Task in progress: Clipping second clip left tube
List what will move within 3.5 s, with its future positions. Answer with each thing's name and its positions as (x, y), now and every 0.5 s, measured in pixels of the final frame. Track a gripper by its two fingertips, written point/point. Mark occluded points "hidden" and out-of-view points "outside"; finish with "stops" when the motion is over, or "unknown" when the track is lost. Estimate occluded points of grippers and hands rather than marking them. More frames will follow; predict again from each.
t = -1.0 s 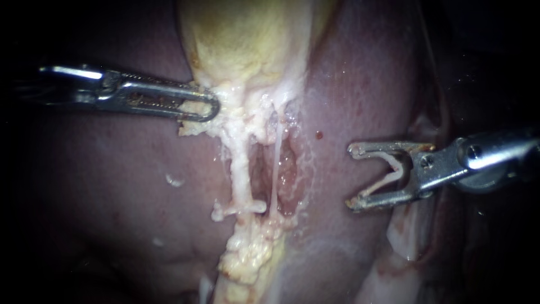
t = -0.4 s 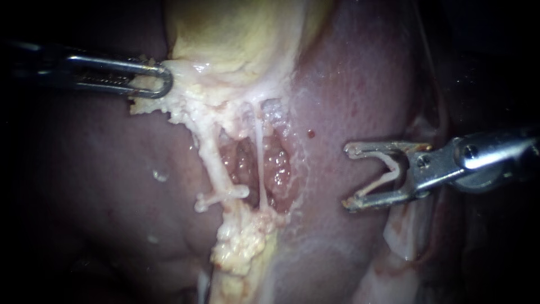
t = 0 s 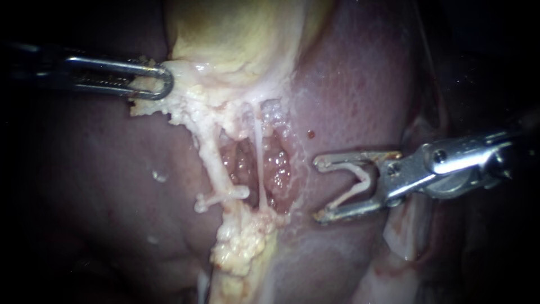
white surgical clip: (348, 184) (296, 187) (274, 184) (245, 189) (224, 205) (226, 219) (222, 222) (219, 226)
right gripper: (315, 162)/(317, 218) (265, 168)/(265, 219) (243, 168)/(243, 216) (210, 174)/(218, 221) (189, 188)/(197, 235) (191, 202)/(195, 247) (189, 211)/(191, 242) (186, 219)/(187, 237)

